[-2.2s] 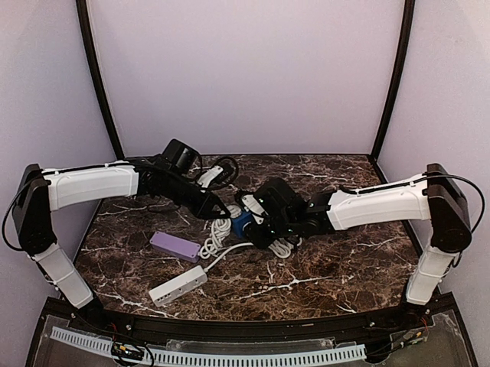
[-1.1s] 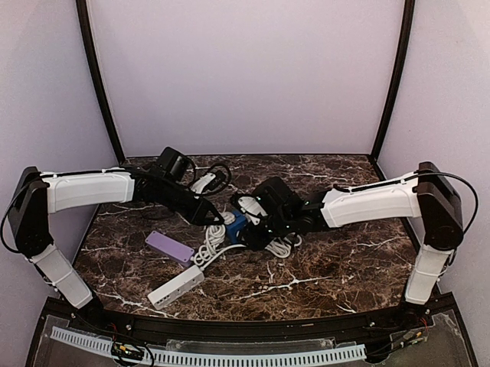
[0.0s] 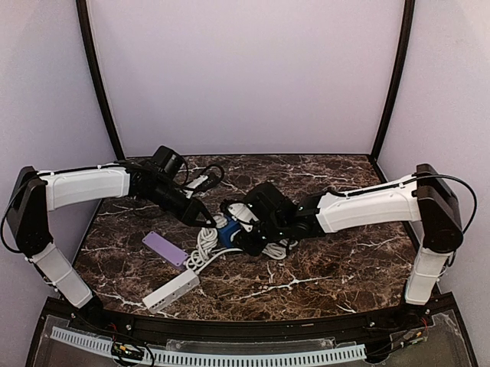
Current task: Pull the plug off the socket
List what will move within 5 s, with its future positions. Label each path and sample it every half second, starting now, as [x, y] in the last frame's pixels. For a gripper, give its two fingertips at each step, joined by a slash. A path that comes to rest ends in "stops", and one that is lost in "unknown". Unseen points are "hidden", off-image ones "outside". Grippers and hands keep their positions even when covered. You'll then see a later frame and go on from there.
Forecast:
blue cube socket: [229, 233] [230, 228] [232, 225] [233, 226] [231, 229] [232, 227] [241, 220] [244, 220] [243, 220] [243, 219] [241, 214]
purple power strip: [165, 250] [165, 247] [166, 246] [167, 246] [166, 247] [167, 247] [168, 246] [154, 239] [132, 238] [123, 240] [124, 241]
white power strip: [171, 291] [170, 291] [170, 291] [171, 291] [171, 291] [172, 290] [177, 287] stops
robot's left gripper: [211, 223]/[213, 224] [212, 216]/[214, 217] [215, 211]/[217, 212] [214, 214]/[216, 215] [214, 216]/[215, 217] [215, 213]/[217, 214] [216, 211]/[218, 212] [188, 187]/[190, 188] [155, 194]/[158, 193] [144, 197]/[161, 195] [166, 173]/[184, 170]
robot's right gripper: [234, 245]/[243, 235] [237, 239]/[239, 236] [237, 235]/[242, 231] [238, 239]/[243, 234] [238, 242]/[243, 236] [239, 238]/[244, 233] [245, 233]/[251, 228] [250, 234]/[256, 230] [249, 235]/[254, 231] [248, 235]/[254, 230] [244, 228]/[250, 223]

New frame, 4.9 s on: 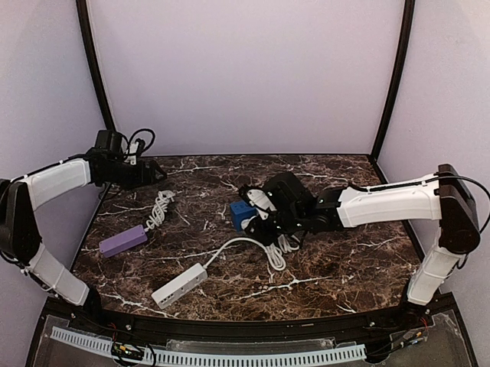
blue cube socket: [243, 215] [235, 210] [233, 211] [233, 213] [233, 216] [233, 218] [232, 218] [231, 219] stops
robot's left gripper: [147, 182]/[168, 177] [200, 182]/[213, 187] [217, 206]/[230, 214] [224, 208]/[233, 214] [226, 212]/[234, 218] [226, 212]/[234, 218] [225, 212]/[233, 218] [222, 213]/[230, 218] [223, 209]/[231, 216] [221, 208]/[229, 215] [219, 209]/[226, 215]
robot's right gripper: [247, 231]/[253, 226] [238, 227]/[244, 222] [236, 229]/[241, 224] [235, 230]/[240, 225] [236, 233]/[241, 228] [237, 230]/[242, 227] [235, 233]/[240, 229] [233, 235]/[239, 230] [235, 228]/[240, 225] [233, 230]/[238, 227] [231, 232]/[237, 227]

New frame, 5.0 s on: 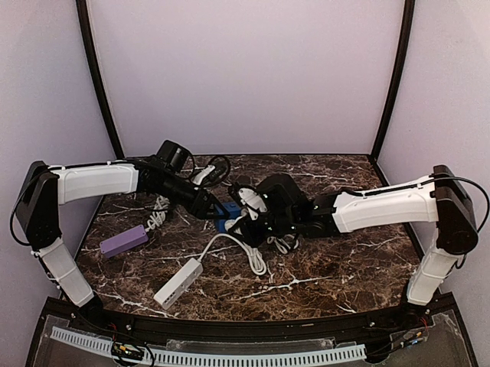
blue cube socket: [227, 217] [230, 215] [228, 215] [226, 216] [229, 211] [228, 210] [213, 204] [202, 200] [190, 188] [193, 185] [211, 198]
white power strip: [178, 283] [178, 283] [178, 283] [178, 283] [180, 282] [181, 281] [181, 281] [194, 274] [253, 238] [281, 220] [280, 220]
teal power strip: hidden [320, 216] hidden hidden [320, 216] [320, 216] hidden [302, 215] [280, 208] [269, 204] [279, 206]
robot's left gripper: [219, 209]/[226, 215] [222, 206]/[231, 214] [220, 204]/[229, 210] [216, 207]/[225, 211] [220, 202]/[228, 209] [220, 200]/[228, 207] [204, 197]/[214, 200] [192, 194]/[202, 193] [173, 180]/[184, 177] [183, 181]/[192, 179] [206, 192]/[210, 193]
robot's right gripper: [231, 232]/[237, 227] [235, 226]/[241, 224] [234, 225]/[240, 223] [231, 228]/[236, 224] [235, 221]/[240, 220] [235, 220]/[240, 219] [231, 230]/[236, 226] [262, 210]/[268, 209] [328, 190]/[335, 191] [337, 202]/[350, 206] [315, 183]/[339, 182]

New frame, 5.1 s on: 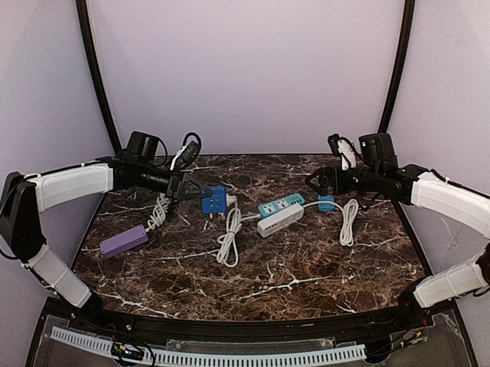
blue cube socket: [214, 200] [212, 199] [210, 200] [210, 195] [225, 184] [223, 182] [213, 184] [210, 186] [209, 187] [212, 193] [213, 191]
robot's left gripper: [208, 193]/[210, 194] [208, 192]/[208, 192] [207, 193]/[207, 192] [205, 191]/[206, 189] [184, 168]/[199, 180] [203, 185]/[219, 200] [202, 182]/[220, 196] [202, 183]/[218, 194] [202, 184]/[215, 193] [204, 189]/[216, 199] [204, 186]/[217, 194]
robot's right gripper: [307, 181]/[329, 178] [246, 206]/[258, 190] [223, 215]/[230, 198] [221, 216]/[223, 210] [234, 208]/[238, 205] [230, 207]/[234, 205] [219, 210]/[223, 208] [218, 211]/[222, 209] [218, 212]/[222, 209] [219, 219]/[222, 216] [220, 213]/[224, 211]

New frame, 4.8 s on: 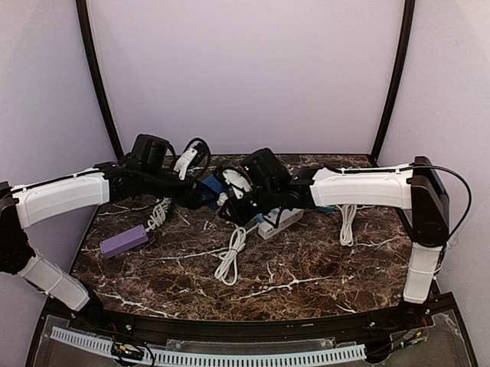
blue cube socket: [212, 192] [214, 190] [220, 195] [217, 192] [214, 191] [213, 191] [210, 192] [209, 191] [209, 189] [209, 188] [202, 187]
teal power strip: [277, 211] [277, 211] [276, 213] hidden hidden hidden hidden hidden [271, 219] [270, 219] hidden
robot's left gripper: [203, 187]/[216, 196] [204, 186]/[217, 193] [209, 191]/[219, 199] [207, 189]/[216, 194] [205, 188]/[213, 191] [204, 188]/[212, 191] [199, 188]/[210, 193] [199, 186]/[210, 192] [198, 185]/[206, 187] [197, 185]/[204, 185] [191, 186]/[200, 188]
robot's right gripper: [219, 216]/[223, 213] [219, 213]/[224, 211] [223, 217]/[227, 214] [216, 218]/[228, 209] [221, 224]/[234, 213] [226, 217]/[227, 216] [227, 219]/[228, 218] [226, 219]/[227, 218] [222, 214]/[223, 214] [220, 213]/[221, 212] [225, 218]/[225, 217]

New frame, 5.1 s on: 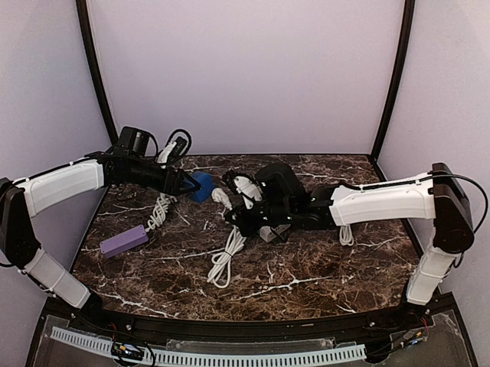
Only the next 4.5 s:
blue cube socket: [200, 187] [200, 187] [197, 185] [210, 199] [211, 212] [211, 223] stops
white power strip: [280, 224] [280, 224] [303, 209] [313, 205] stops
teal power strip: hidden hidden [295, 190] [305, 181] stops
small light-blue adapter: hidden hidden [328, 201] hidden hidden hidden [338, 198] stops
robot's left gripper: [189, 184]/[199, 187] [187, 184]/[198, 187] [185, 183]/[197, 186] [196, 195]/[210, 199] [199, 208]/[215, 214] [198, 206]/[221, 213] [153, 185]/[176, 184] [96, 184]/[121, 177] [97, 199]/[122, 195] [97, 195]/[122, 191]
robot's right gripper: [226, 217]/[227, 217] [233, 215]/[234, 214] [295, 190]/[296, 190] [323, 198]/[326, 198] [314, 203]/[337, 205] [315, 199]/[342, 200] [334, 183]/[361, 184] [367, 180]/[393, 182] [365, 189]/[391, 188] [363, 187]/[390, 186]

